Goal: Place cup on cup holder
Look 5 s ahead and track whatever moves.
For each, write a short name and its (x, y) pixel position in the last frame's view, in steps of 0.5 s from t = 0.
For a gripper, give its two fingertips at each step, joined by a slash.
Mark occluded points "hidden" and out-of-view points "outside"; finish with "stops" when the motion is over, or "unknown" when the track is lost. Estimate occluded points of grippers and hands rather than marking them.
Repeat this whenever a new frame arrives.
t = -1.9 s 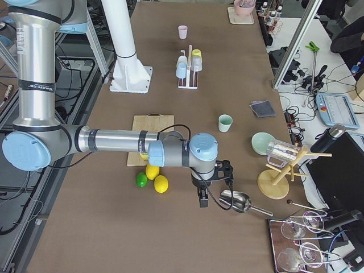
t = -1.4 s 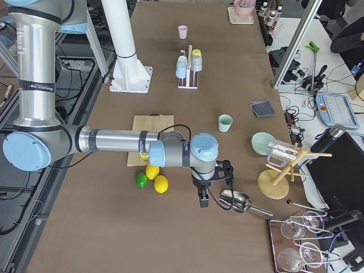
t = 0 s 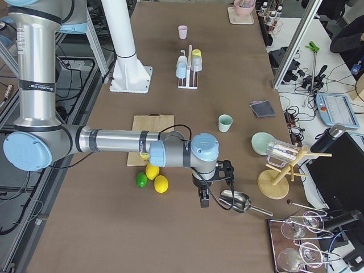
robot's left gripper: outside outside outside outside outside/(188, 2) outside/(189, 2) (192, 1)/(188, 6) (198, 9)/(193, 14) (205, 14)/(200, 20) (204, 20)/(199, 25) (198, 26)/(192, 29)
robot's right gripper: (201, 183)/(203, 203) (201, 183)/(203, 204) (201, 183)/(203, 203) (201, 183)/(204, 203) (201, 182)/(204, 203) (203, 179)/(206, 200) (208, 164)/(212, 183) (214, 142)/(218, 158) (216, 127)/(219, 142) (220, 120)/(223, 134) (228, 114)/(233, 128)

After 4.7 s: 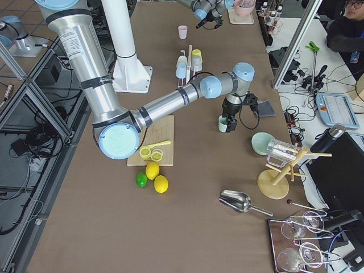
robot's left gripper: (202, 23)/(196, 27) (195, 27)/(190, 30) (191, 30)/(185, 32) (188, 30)/(181, 32) (186, 30)/(180, 33) (186, 29)/(179, 32) (185, 30)/(177, 33) (184, 30)/(176, 33) (182, 31)/(174, 33) (181, 31)/(173, 33) (180, 28)/(171, 30)
robot's right gripper: (223, 118)/(227, 132) (232, 111)/(237, 124) (244, 109)/(248, 121) (246, 109)/(250, 121) (240, 111)/(244, 122) (234, 115)/(238, 127) (233, 117)/(237, 129) (231, 118)/(234, 130) (229, 119)/(232, 131) (226, 120)/(229, 131) (224, 121)/(226, 132)

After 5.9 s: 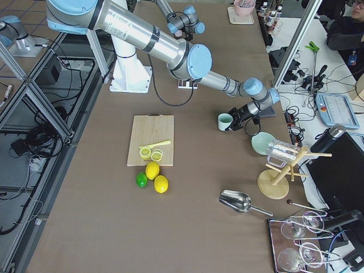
mint green cup: (225, 122) (232, 115) (238, 108) (242, 100) (246, 92) (248, 85) (246, 79) (239, 69) (230, 60) (221, 57) (212, 54)
pink cup: (179, 31) (181, 28) (184, 26) (189, 23) (194, 20) (195, 19) (189, 22) (187, 26) (184, 31) (182, 34) (179, 38)
robot's left gripper: (179, 25)/(172, 27) (179, 20)/(173, 22) (184, 25)/(178, 27) (192, 23)/(185, 26) (199, 21)/(192, 25) (200, 20)/(193, 25) (193, 24)/(186, 29) (188, 27)/(181, 32) (189, 33)/(183, 38) (184, 34)/(178, 40) (183, 39)/(177, 45)
robot's right gripper: (223, 121)/(225, 129) (228, 116)/(230, 124) (237, 108)/(240, 116) (244, 98)/(248, 107) (249, 90)/(254, 98) (249, 80)/(255, 88) (248, 73)/(254, 81) (243, 57)/(249, 64) (233, 50)/(240, 57) (215, 46)/(223, 52) (209, 45)/(217, 51)

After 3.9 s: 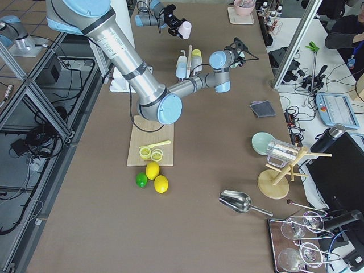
mint green cup: (233, 61) (224, 58) (214, 55) (206, 53) (202, 53) (201, 55) (200, 57) (200, 58) (199, 59) (198, 61) (197, 64)
pink cup: (185, 30) (182, 33) (180, 37) (178, 40) (180, 39) (182, 40) (182, 42) (183, 44) (183, 45) (183, 46) (182, 50)
robot's left gripper: (189, 32)/(183, 37) (186, 34)/(179, 40) (183, 37)/(177, 43) (183, 41)/(177, 47) (185, 40)/(179, 46) (187, 42)/(181, 48) (187, 44)/(181, 50) (187, 45)/(181, 51) (187, 46)/(181, 51) stops
robot's right gripper: (236, 51)/(243, 58) (220, 47)/(228, 53) (210, 45)/(217, 51) (206, 46)/(213, 52) (201, 47)/(209, 52) (200, 49)/(208, 55) (199, 50)/(207, 56) (199, 52)/(207, 57) (199, 53)/(206, 58) stops

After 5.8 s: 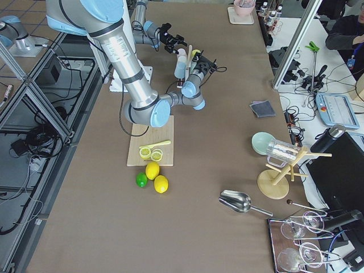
robot's left gripper: (186, 45)/(179, 53) (187, 35)/(179, 42) (191, 32)/(183, 40) (204, 31)/(196, 39) (214, 28)/(206, 34) (217, 20)/(212, 24) (210, 5)/(210, 9) outside stops
robot's right gripper: (204, 51)/(215, 59) (219, 54)/(230, 63) (233, 57)/(244, 66) (234, 72)/(243, 81) (235, 93)/(240, 103) (232, 112)/(234, 123) (220, 134)/(223, 148) (209, 157)/(212, 174) (194, 170)/(195, 189) (195, 174)/(196, 194) (195, 176)/(196, 196)

